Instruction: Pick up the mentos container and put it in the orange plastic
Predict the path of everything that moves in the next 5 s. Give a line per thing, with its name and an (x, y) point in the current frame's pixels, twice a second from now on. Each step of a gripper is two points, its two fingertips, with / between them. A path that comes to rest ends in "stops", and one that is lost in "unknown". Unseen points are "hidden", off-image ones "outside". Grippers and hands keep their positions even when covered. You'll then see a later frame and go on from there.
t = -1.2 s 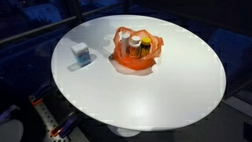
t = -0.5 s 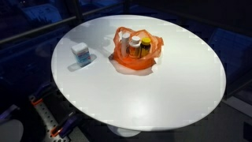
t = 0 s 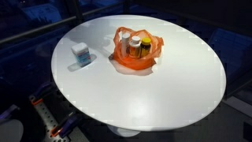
white and blue mentos container: (81, 55) (81, 55) (81, 55) (81, 55) (81, 55) (81, 55) (81, 55) (81, 55) (81, 54) (84, 50) (94, 41)
black robot gripper: outside outside outside (79, 28)/(65, 20) (81, 33)/(68, 25) (84, 39)/(70, 31) (85, 45)/(72, 36) (85, 50)/(74, 41) (85, 52)/(76, 45) (88, 49)/(81, 43) (98, 40)/(91, 34)

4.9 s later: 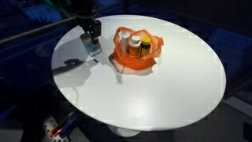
white and blue mentos container: (91, 44) (103, 33) (115, 29) (122, 29) (125, 29) (129, 33) (133, 39) (134, 45) (133, 50) stops
black robot gripper: (95, 43)/(88, 37) (107, 32)/(100, 26) (119, 28)/(113, 22) (126, 29)/(121, 22) (129, 29)/(124, 23) (133, 34)/(129, 27) (137, 40)/(133, 33) (138, 46)/(134, 39) (137, 50)/(133, 43) (140, 53)/(133, 41) (142, 43)/(134, 30)

